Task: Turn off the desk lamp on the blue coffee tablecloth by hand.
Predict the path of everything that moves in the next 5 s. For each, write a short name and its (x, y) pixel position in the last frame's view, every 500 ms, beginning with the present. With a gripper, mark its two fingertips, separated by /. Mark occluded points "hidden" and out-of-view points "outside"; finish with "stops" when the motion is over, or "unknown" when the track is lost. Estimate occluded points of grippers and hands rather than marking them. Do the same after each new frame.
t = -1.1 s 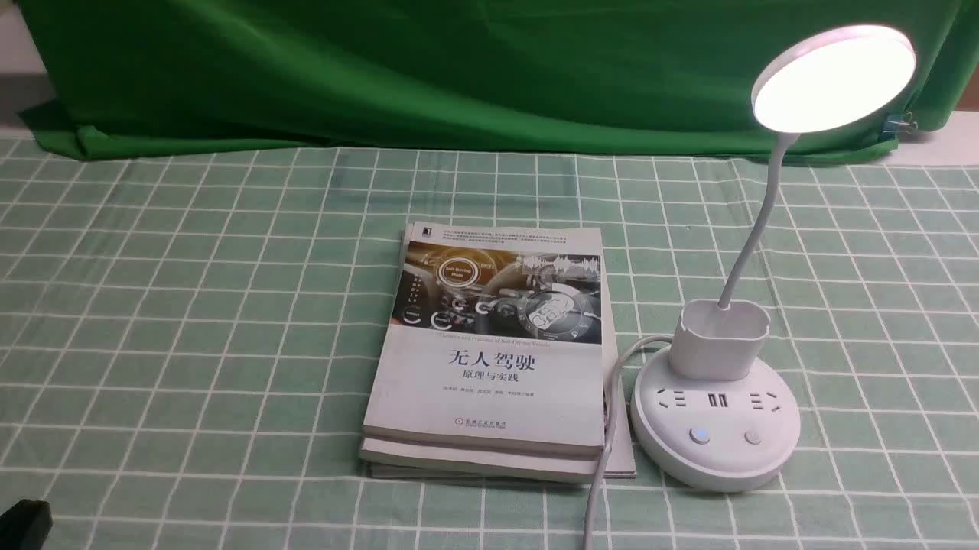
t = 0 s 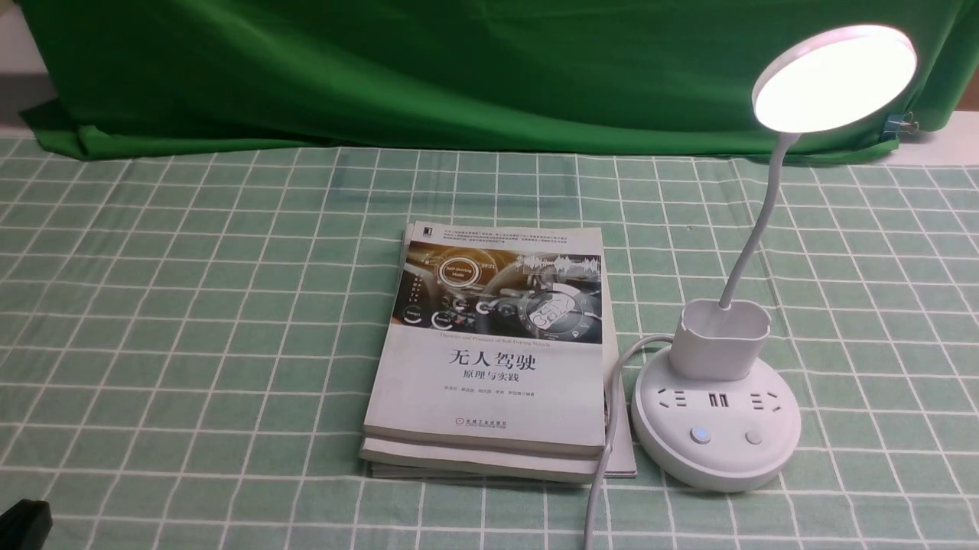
robot's right gripper: outside outside (837, 461)/(842, 460) (757, 419)/(762, 418) (750, 446)/(754, 445) (747, 409)/(751, 408) (742, 409)/(746, 408) (742, 426)/(746, 425) (749, 405)/(753, 404) (809, 398)/(814, 397) (905, 449)/(917, 448)

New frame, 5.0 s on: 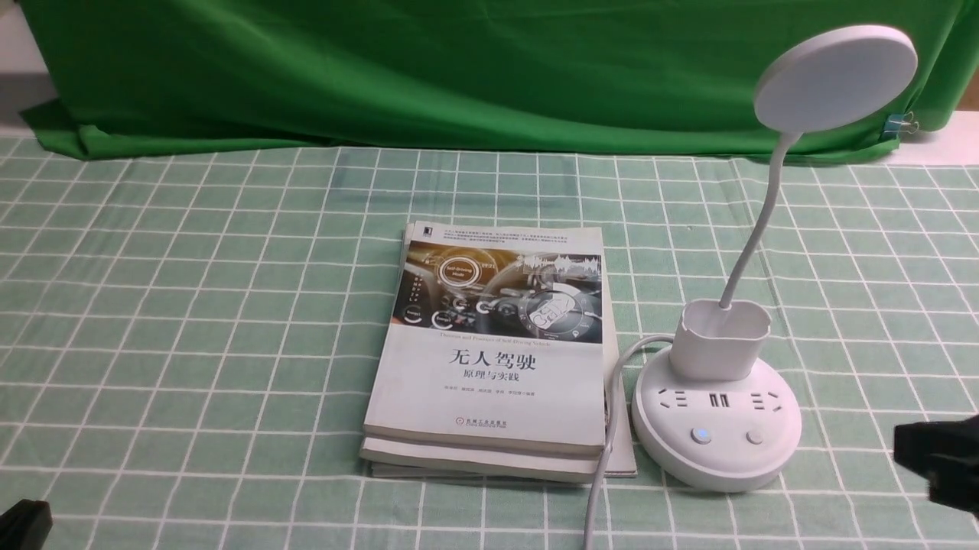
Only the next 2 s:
robot's right gripper: (905, 449)/(917, 448) outside outside outside outside

